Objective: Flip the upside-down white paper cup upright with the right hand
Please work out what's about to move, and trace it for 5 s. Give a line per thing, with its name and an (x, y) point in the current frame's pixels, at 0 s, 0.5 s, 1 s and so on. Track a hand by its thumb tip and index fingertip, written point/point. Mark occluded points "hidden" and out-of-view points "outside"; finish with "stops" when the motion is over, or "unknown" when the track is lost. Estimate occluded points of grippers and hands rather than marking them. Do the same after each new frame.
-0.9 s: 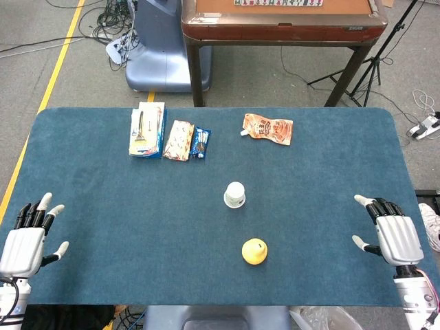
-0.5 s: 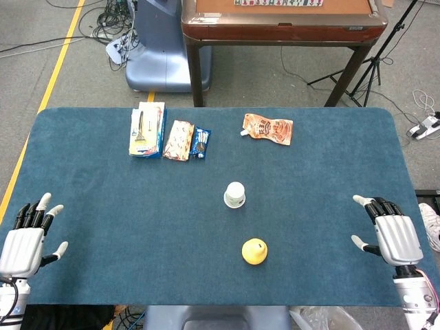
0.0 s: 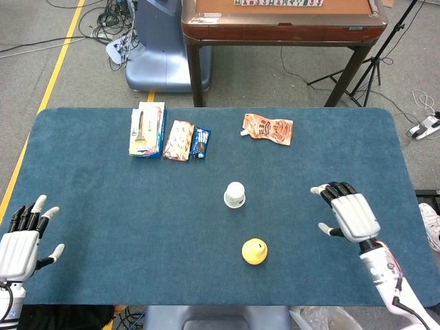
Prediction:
white paper cup: (234, 195) (234, 195) (234, 195) (234, 195) (236, 196) hidden hidden (256, 188) (248, 185) stops
left robot hand: (62, 245)/(57, 209) (59, 247)/(54, 210) (57, 249)/(51, 212) (55, 249)/(49, 212) (55, 250)/(48, 212) (55, 250)/(49, 212) (53, 252)/(48, 215) (53, 253)/(47, 217) stops
right robot hand: (320, 225)/(312, 190) (277, 212)/(265, 181) (249, 205)/(234, 178) (244, 203)/(230, 179) (243, 201)/(232, 182) (254, 191)/(242, 174) (259, 194)/(240, 177) (259, 200)/(237, 177) (261, 199)/(242, 167) (260, 193)/(243, 167) (259, 192)/(242, 170)

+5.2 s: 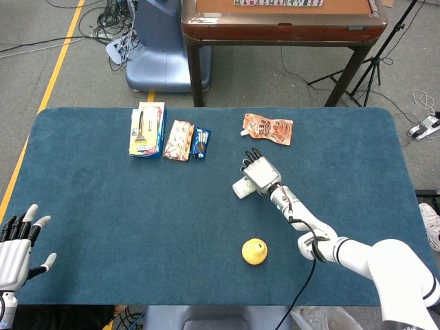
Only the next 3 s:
white paper cup: (248, 184) (253, 177) (260, 170) (261, 174) (261, 178) stops
left robot hand: (54, 255)/(49, 218) (55, 255)/(49, 218) (56, 256)/(51, 219) (56, 255)/(51, 219) (57, 254)/(52, 218) (60, 250)/(56, 213) (65, 246)/(60, 210)
right robot hand: (259, 192)/(243, 171) (264, 183)/(243, 164) (272, 173)/(246, 155) (270, 176)/(241, 159) (269, 176)/(232, 160) (276, 184)/(263, 155) (328, 206)/(324, 165)

